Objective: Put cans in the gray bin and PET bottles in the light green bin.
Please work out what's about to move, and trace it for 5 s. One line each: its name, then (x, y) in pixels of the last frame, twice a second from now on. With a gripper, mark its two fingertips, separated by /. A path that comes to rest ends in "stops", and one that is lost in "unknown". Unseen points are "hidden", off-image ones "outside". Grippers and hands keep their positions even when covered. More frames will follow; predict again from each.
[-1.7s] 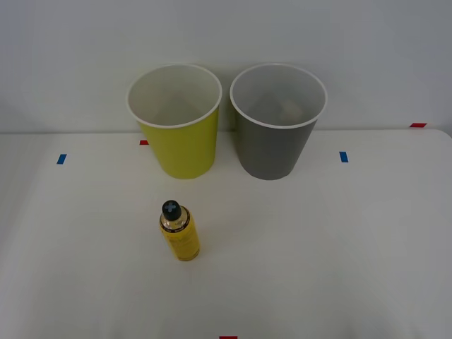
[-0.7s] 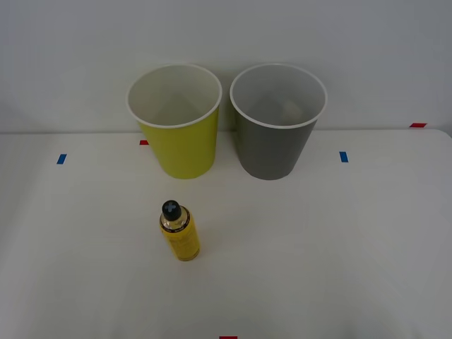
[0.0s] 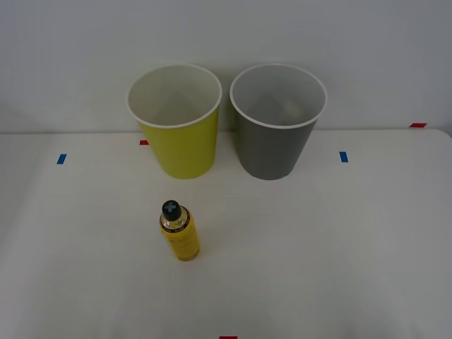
robot's left gripper: outside outside outside (98, 338)/(43, 326) (134, 316)/(90, 290) (155, 305)/(115, 271) (174, 281)/(139, 246) (187, 259)/(152, 226) (203, 241)/(169, 211) (210, 232)/(179, 205) (198, 222)/(191, 215)

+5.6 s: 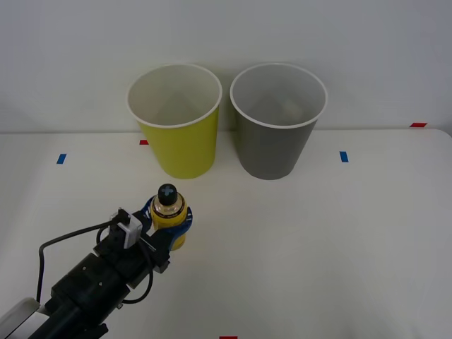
yellow PET bottle with black cap: (170, 220) (153, 193) (131, 170) (102, 142) (90, 97) (101, 53) (139, 43) (171, 36) (179, 58) (187, 129) (176, 141)
robot's left gripper: (186, 204)/(178, 199) (170, 177)/(161, 172) (148, 149)/(138, 145) (119, 134)/(108, 130) (110, 77)/(98, 73) (121, 31)/(110, 28) (163, 23)/(153, 21) (189, 21)/(180, 18) (199, 22)/(176, 16) (186, 56)/(135, 40) (148, 129)/(94, 112)

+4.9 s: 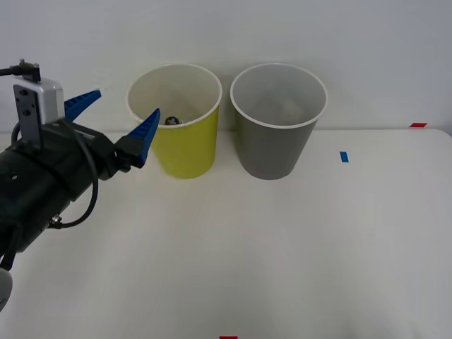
yellow PET bottle with black cap: (179, 144) (169, 132) (174, 135) stops
robot's left gripper: (154, 115)/(100, 98) (145, 147)/(92, 129) (153, 159)/(100, 143) (158, 239)/(106, 226) (142, 271)/(87, 260) (128, 298)/(70, 289) (121, 318)/(61, 309) stops

